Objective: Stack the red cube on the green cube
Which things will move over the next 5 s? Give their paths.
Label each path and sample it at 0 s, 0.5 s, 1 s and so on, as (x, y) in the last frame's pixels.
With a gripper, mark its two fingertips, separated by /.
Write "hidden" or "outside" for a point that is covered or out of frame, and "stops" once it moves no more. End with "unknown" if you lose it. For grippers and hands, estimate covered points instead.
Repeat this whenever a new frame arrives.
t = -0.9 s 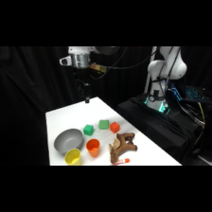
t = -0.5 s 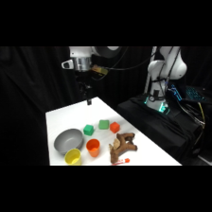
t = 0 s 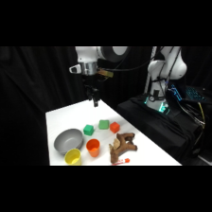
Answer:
red cube: (115, 128) (115, 128) (115, 128) (115, 128) (115, 128) (115, 128) (115, 128) (115, 128) (115, 128) (114, 127) (113, 121)
black robot gripper: (96, 106)/(90, 100) (103, 111)/(97, 105) (107, 115)/(100, 109) (111, 118)/(104, 112) (114, 122)/(107, 115) (116, 124)/(109, 118) (118, 127)/(111, 121) (120, 130)/(112, 124) (117, 130)/(112, 126) (116, 128)/(112, 125) (115, 123)/(111, 120)

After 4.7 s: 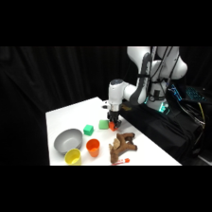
red cube: (114, 126) (112, 119) (108, 114) (99, 112) (92, 113) (89, 117) (89, 120) (88, 123) (88, 124) stops
black robot gripper: (116, 128)/(112, 124) (114, 121)/(110, 117) (109, 116)/(106, 112) (100, 114)/(98, 110) (92, 115)/(91, 111) (88, 119)/(88, 114) (87, 123)/(88, 118) (87, 125)/(88, 121) (86, 127)/(88, 122) (86, 128)/(88, 122) (85, 126)/(88, 118)

